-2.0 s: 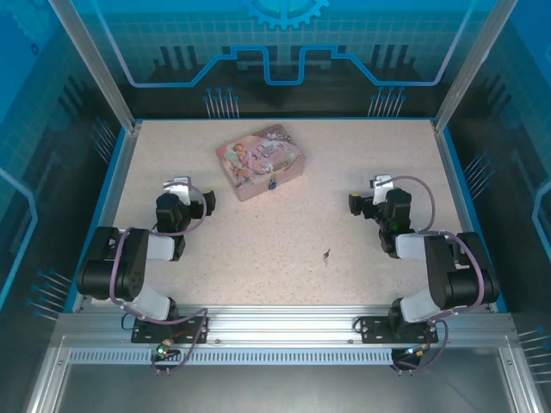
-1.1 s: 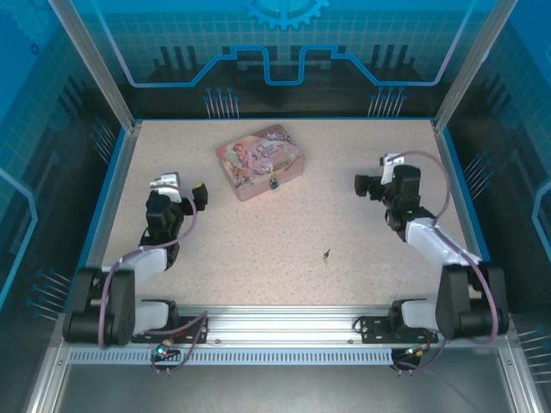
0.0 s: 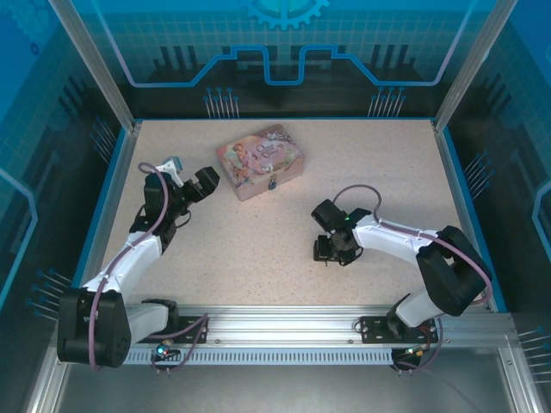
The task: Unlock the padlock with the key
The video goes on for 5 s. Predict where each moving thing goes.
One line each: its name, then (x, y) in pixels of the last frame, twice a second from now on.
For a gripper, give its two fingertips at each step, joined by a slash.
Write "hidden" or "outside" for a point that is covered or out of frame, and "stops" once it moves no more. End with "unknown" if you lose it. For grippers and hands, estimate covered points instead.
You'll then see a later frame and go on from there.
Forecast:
small keys on a ring: (326, 256) (326, 256) (327, 257) (322, 251) (312, 215) (305, 195) (304, 193) (305, 191) (307, 176) stops
robot's left gripper: (194, 184)/(214, 172) (195, 186)/(215, 173) (197, 185)/(217, 173) (208, 179)/(228, 170) (246, 171)/(261, 170) (291, 183)/(298, 183) (304, 186)/(306, 185) (306, 179)/(306, 179) (309, 162)/(309, 162) stops
robot's right gripper: (321, 257)/(337, 258) (323, 255)/(332, 256) (326, 254)/(327, 254) (325, 249)/(325, 249) (316, 215)/(316, 215) (310, 196)/(310, 196) (308, 194)/(308, 194) (320, 186)/(327, 180) (312, 180)/(313, 168) (304, 174)/(304, 169) (306, 176)/(306, 171)

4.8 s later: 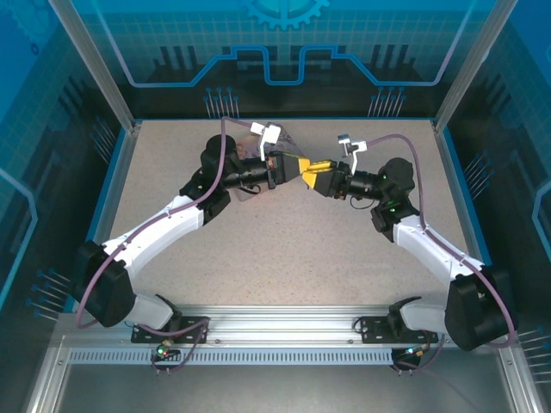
small keys on a ring: (307, 177) (307, 177) (307, 176) (307, 175) (308, 176) (309, 180) (310, 184) (311, 187) (311, 187) (313, 186) (308, 187)
robot's left gripper: (309, 163)/(309, 163) (309, 163)/(309, 163) (309, 162)/(309, 163) (309, 162)/(309, 162) (306, 160)/(309, 162) (288, 158)/(292, 162) (300, 187)/(304, 190) (307, 187)/(309, 189) (307, 186)/(309, 189) (292, 183)/(295, 191) (301, 192)/(302, 198)
robot's right gripper: (304, 175)/(304, 170) (306, 176)/(306, 173) (307, 174)/(307, 174) (307, 175)/(307, 174) (308, 178)/(308, 178) (311, 181)/(311, 181) (312, 180)/(312, 180) (312, 180)/(312, 180) (312, 179)/(312, 179) (316, 179)/(316, 179) (308, 179)/(308, 179)

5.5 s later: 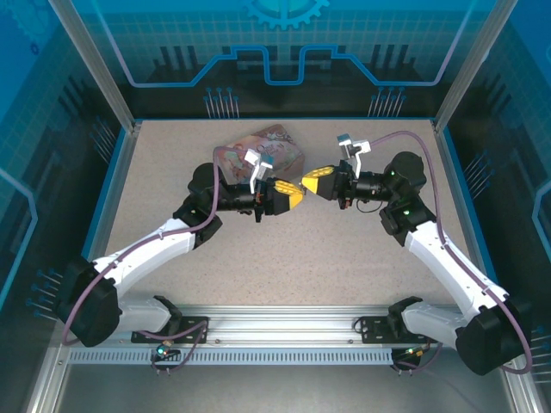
small keys on a ring: (303, 188) (303, 189) (303, 189) (303, 190) (302, 190) (296, 188) (287, 195) (281, 202) stops
robot's left gripper: (302, 194)/(302, 196) (302, 195)/(302, 195) (302, 195)/(302, 195) (302, 193)/(302, 197) (302, 195)/(302, 195) (295, 195)/(295, 196) (280, 201)/(280, 201) (272, 205)/(273, 206) (272, 206)/(273, 207) (272, 205)/(272, 205) (270, 195)/(275, 205)
robot's right gripper: (305, 180)/(305, 180) (304, 181)/(304, 181) (304, 181)/(304, 181) (304, 182)/(304, 182) (304, 182)/(304, 182) (315, 192)/(315, 183) (308, 200)/(307, 188) (289, 201)/(287, 190) (281, 199)/(279, 191) (282, 202)/(281, 197) (285, 201)/(284, 201)

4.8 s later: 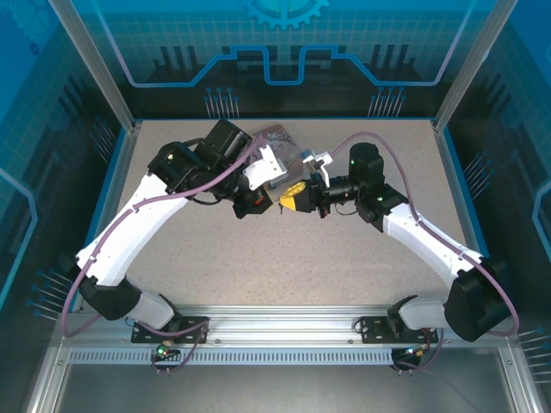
small keys on a ring: (279, 205) (290, 191) (296, 178) (296, 176) (298, 176) (303, 178) (299, 193) (294, 199) stops
robot's left gripper: (272, 205)/(272, 205) (247, 168)/(263, 184) (277, 158)/(289, 166) (292, 160)/(298, 164) (298, 164)/(298, 164) (301, 167)/(301, 167) (299, 187)/(299, 187) stops
robot's right gripper: (282, 201)/(282, 200) (299, 189)/(299, 189) (302, 174)/(302, 174) (300, 173)/(300, 173) (299, 177)/(299, 174) (305, 202)/(304, 187) (298, 198)/(296, 186) (294, 199)/(293, 192) (293, 198)/(293, 196) stops

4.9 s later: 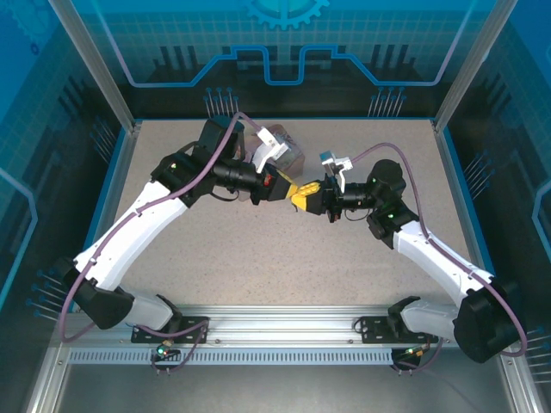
small keys on a ring: (294, 202) (294, 203) (294, 193) (292, 195) (292, 191) (293, 189) (290, 194) stops
robot's left gripper: (296, 189)/(296, 189) (293, 186)/(297, 191) (277, 172)/(287, 184) (289, 168)/(295, 177) (294, 173)/(296, 176) (294, 178)/(294, 178) (291, 185)/(291, 185) stops
robot's right gripper: (294, 198)/(293, 198) (293, 199)/(293, 199) (296, 191)/(296, 191) (293, 192)/(293, 192) (293, 187)/(293, 187) (294, 200)/(294, 190) (293, 203)/(291, 190) (286, 204)/(284, 195) (286, 198)/(286, 195) stops

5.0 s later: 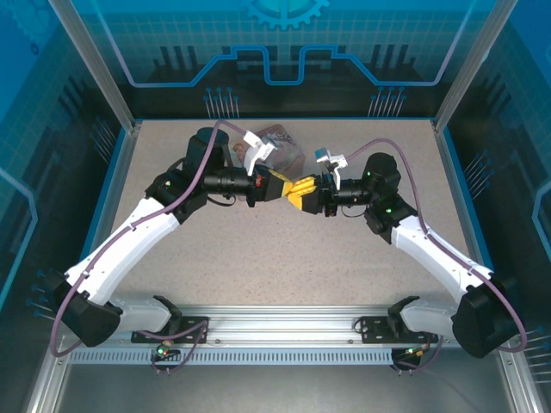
small keys on a ring: (288, 197) (288, 196) (287, 196) (287, 195) (287, 197) (296, 193) (319, 193) (324, 199) (325, 200) (325, 204) (325, 207)
pink illustrated box: (260, 162) (260, 162) (260, 162) (260, 162) (260, 162) (260, 162) (260, 162) (260, 162) (260, 162) (262, 171) (263, 180)
small blue padlock: hidden hidden hidden hidden hidden (273, 184) (273, 184) (273, 184) (273, 184) (271, 195) (269, 207)
robot's left gripper: (291, 186)/(292, 186) (292, 185)/(292, 186) (292, 185)/(292, 186) (291, 185)/(291, 186) (291, 187)/(291, 187) (275, 164)/(284, 172) (245, 156)/(272, 160) (245, 126)/(272, 131) (253, 129)/(277, 131) (268, 135)/(282, 137) (274, 146)/(288, 150)
robot's right gripper: (290, 197)/(289, 192) (288, 197)/(287, 193) (287, 198)/(287, 191) (288, 194)/(288, 194) (288, 196)/(288, 196) (296, 195)/(296, 195) (320, 194)/(320, 194) (325, 201)/(325, 201) (326, 202)/(326, 202) (327, 202)/(327, 202) (326, 210)/(326, 210)

